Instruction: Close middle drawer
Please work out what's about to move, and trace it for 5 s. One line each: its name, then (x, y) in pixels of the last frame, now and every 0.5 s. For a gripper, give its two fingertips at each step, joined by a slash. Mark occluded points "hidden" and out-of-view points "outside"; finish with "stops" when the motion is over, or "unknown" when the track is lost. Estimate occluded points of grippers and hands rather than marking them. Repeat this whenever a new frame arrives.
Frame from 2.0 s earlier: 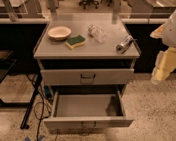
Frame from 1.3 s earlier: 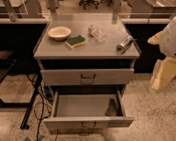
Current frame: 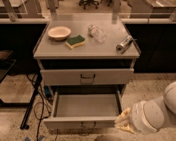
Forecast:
robot gripper: (115, 121)/(115, 126) (113, 126)/(113, 130) (111, 131)/(111, 134) (108, 134)/(109, 136) (105, 133)/(105, 135) (103, 132)/(103, 134) (101, 131)/(101, 133) (101, 131)/(102, 132) (101, 130)/(102, 131) (101, 129)/(101, 131) (102, 123)/(100, 134)

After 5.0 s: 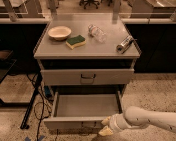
gray drawer with black handle: (88, 106) (88, 99) (88, 91) (88, 90) stops
robot gripper: (102, 123)/(100, 134) (104, 113)/(100, 133) (105, 107)/(101, 121) (102, 104)/(98, 122) (100, 102)/(96, 124) (97, 103)/(94, 122) (92, 109)/(92, 113) (93, 108)/(93, 110) (95, 103)/(95, 105) stops

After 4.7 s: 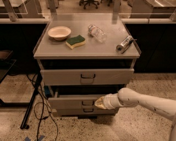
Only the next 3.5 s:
robot gripper: (95, 103)/(95, 105) (95, 103)/(95, 105) (97, 97)/(95, 111) (100, 92)/(95, 117) (101, 94)/(96, 118) (101, 99)/(97, 115) (99, 106)/(99, 108) (97, 101)/(97, 102)

